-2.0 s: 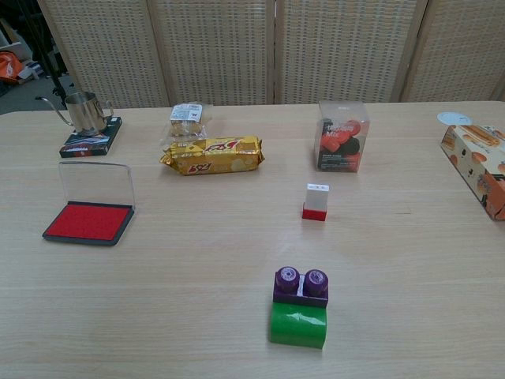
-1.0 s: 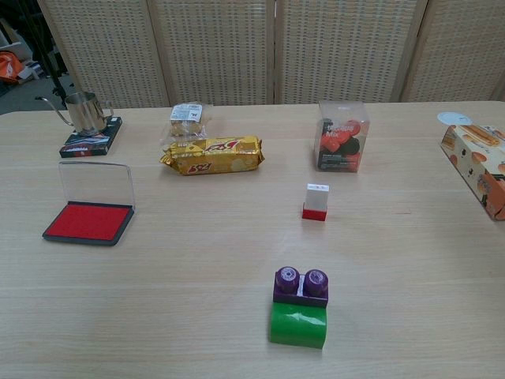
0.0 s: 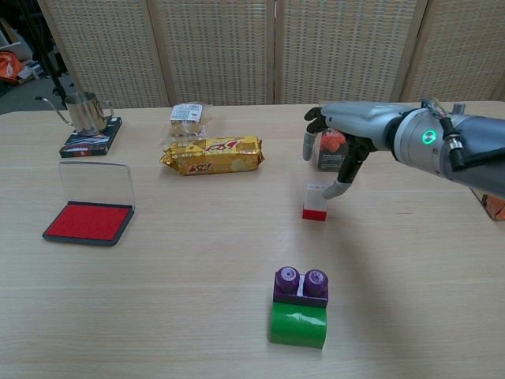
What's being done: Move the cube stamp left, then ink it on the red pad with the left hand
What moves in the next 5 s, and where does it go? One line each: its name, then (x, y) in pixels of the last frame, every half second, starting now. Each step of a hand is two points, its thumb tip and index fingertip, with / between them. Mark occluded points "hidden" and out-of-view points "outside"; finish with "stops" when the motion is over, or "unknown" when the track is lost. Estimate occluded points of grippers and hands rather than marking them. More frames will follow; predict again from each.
white and red cube stamp: (316, 202) (316, 202) (316, 202) (316, 202) (313, 201) (280, 192) (219, 203) (202, 231) (209, 244) (210, 246) (216, 249)
right robot hand: (324, 195)/(306, 159) (321, 201)/(307, 171) (326, 201)/(318, 178) (324, 199)/(320, 185) (320, 198)/(319, 188) (287, 189)/(287, 177) (226, 200)/(226, 186) (209, 228)/(208, 215) (216, 240)/(214, 227) (216, 243)/(214, 229) (223, 246)/(214, 229)

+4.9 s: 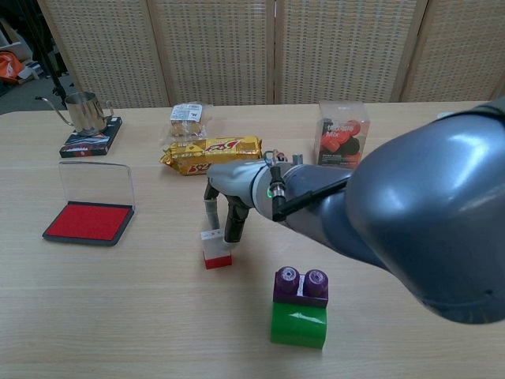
right robot hand: (222, 245)/(215, 231) (230, 253)/(208, 222) (272, 197)/(236, 143) (401, 114)/(345, 37) outside outside outside outside outside outside outside
left robot hand: outside outside outside outside outside outside (67, 182)/(124, 76) (187, 209)/(213, 167) (204, 223)/(217, 189) (210, 242)/(218, 213) (212, 248)/(217, 226)

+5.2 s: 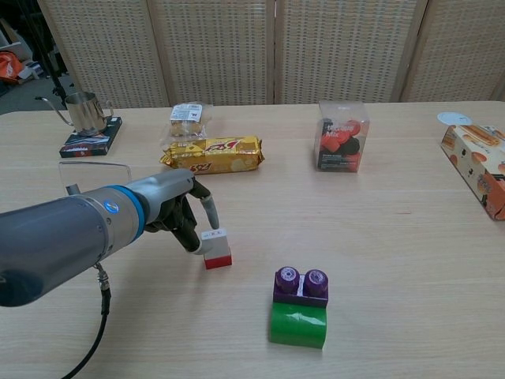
white and red cube stamp: (216, 249) (216, 248) (215, 244) (180, 190) (90, 155) (55, 169) (60, 184) (71, 195) (78, 206) stops
left robot hand: (211, 247)/(216, 228) (209, 248)/(215, 232) (209, 242)/(214, 228) (172, 185)/(181, 171) (80, 147)/(91, 135) (44, 160)/(54, 150) (49, 177)/(59, 166) (61, 188)/(69, 178) (68, 200)/(76, 189) (71, 202)/(78, 191) (72, 205)/(80, 194)

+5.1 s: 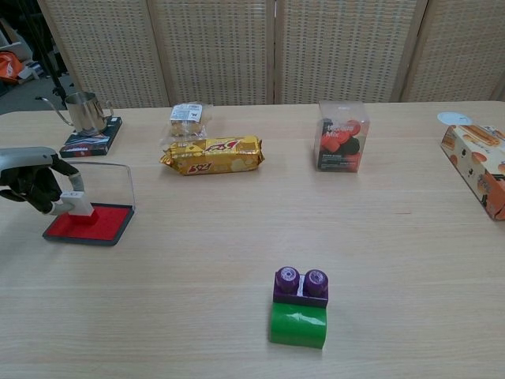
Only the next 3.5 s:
white and red cube stamp: (79, 208) (81, 193) (116, 184) (152, 203) (155, 218) (152, 226) (149, 226) (147, 228)
left robot hand: (73, 206)/(80, 194) (74, 189)/(82, 177) (108, 180)/(117, 167) (145, 200)/(154, 187) (148, 214)/(156, 202) (144, 222)/(153, 209) (140, 220)/(154, 207) (137, 220)/(151, 209)

